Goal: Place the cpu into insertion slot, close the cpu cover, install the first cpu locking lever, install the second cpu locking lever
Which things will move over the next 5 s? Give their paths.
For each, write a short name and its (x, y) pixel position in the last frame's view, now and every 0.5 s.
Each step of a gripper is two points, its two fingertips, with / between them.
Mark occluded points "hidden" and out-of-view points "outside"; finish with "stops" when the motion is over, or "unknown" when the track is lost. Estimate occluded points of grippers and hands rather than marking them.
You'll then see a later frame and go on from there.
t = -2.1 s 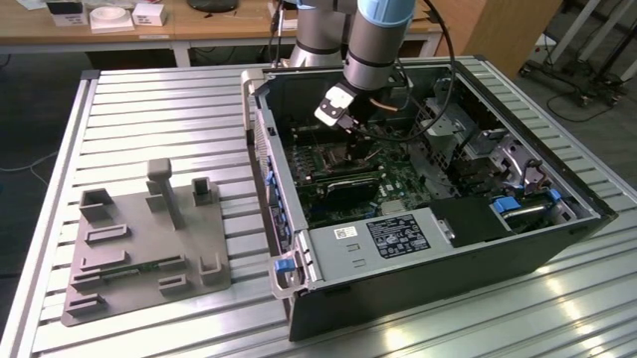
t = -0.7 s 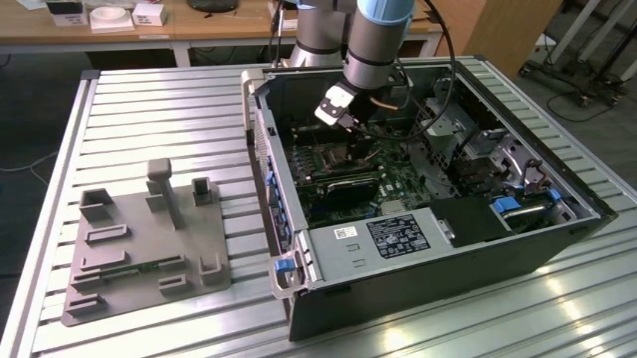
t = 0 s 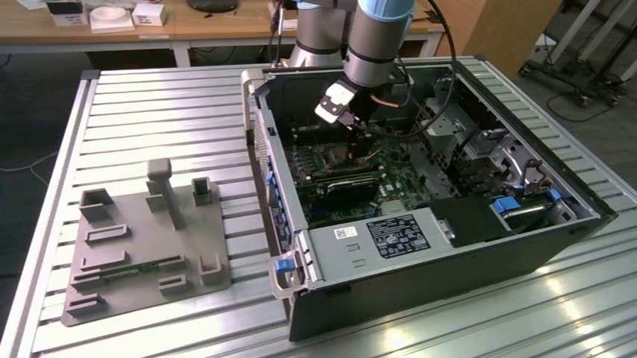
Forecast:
gripper: (350, 165)/(340, 143) (351, 163)/(340, 142) (351, 161)/(341, 140) (352, 159)/(341, 138) (351, 159)/(341, 138) (350, 157)/(342, 142) (346, 150)/(346, 150) stops

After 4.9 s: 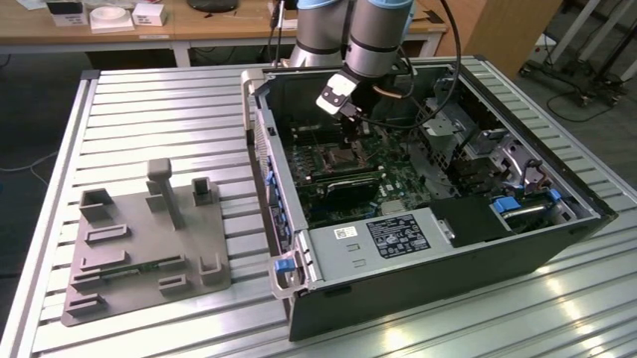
gripper: (346, 150)/(346, 150) (347, 150)/(346, 150) (347, 149)/(347, 149) (347, 148)/(347, 148) (347, 148)/(347, 148) (348, 147)/(348, 147) (349, 144)/(348, 143) (349, 140)/(349, 140) (350, 136)/(350, 136) stops

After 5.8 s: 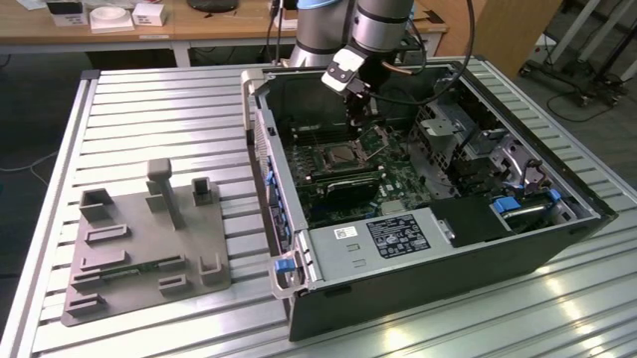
gripper: (352, 135)/(352, 135) (353, 134)/(353, 134) (357, 133)/(356, 133) (357, 132)/(357, 131) (359, 131)/(359, 130) (364, 130)/(364, 130) (368, 130)/(368, 129) (371, 129)/(371, 129) stops

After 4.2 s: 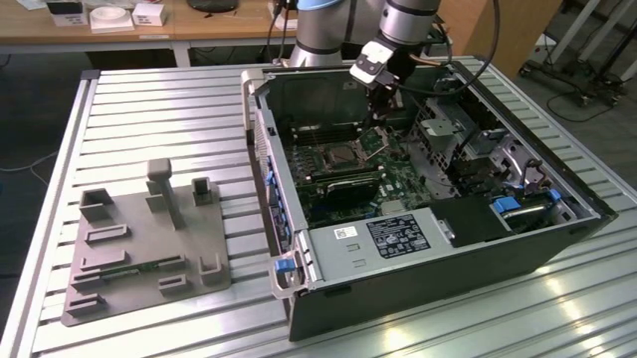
gripper: (373, 129)/(373, 129) (374, 127)/(374, 127) (376, 126)/(376, 126) (380, 126)/(380, 125) (385, 125)/(385, 125) (390, 125)/(390, 125) (393, 126)/(393, 125) (394, 128)/(394, 128) (394, 131)/(394, 131) (393, 134)/(393, 134) (391, 138)/(391, 137)

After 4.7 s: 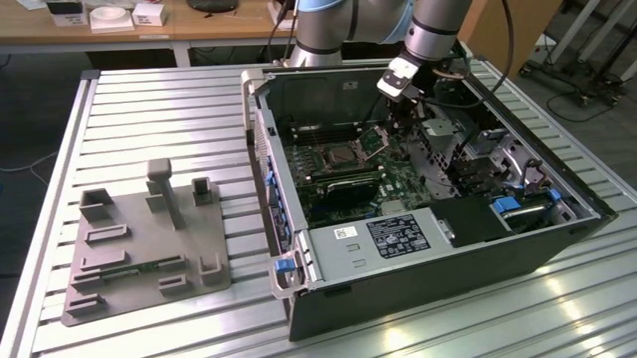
gripper: (392, 136)/(392, 136) (391, 138)/(391, 138) (388, 140)/(388, 139) (386, 140)/(386, 140) (385, 141)/(385, 141) (385, 141)/(385, 141) (385, 141)/(385, 141) (385, 140)/(385, 140) (385, 139)/(385, 138) (383, 139)/(383, 138) (380, 139)/(380, 139)

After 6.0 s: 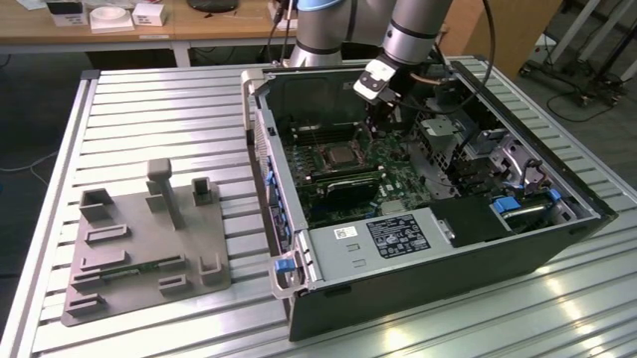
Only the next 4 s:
metal CPU socket cover: (360, 140) (353, 146) (346, 152) (341, 155) stops

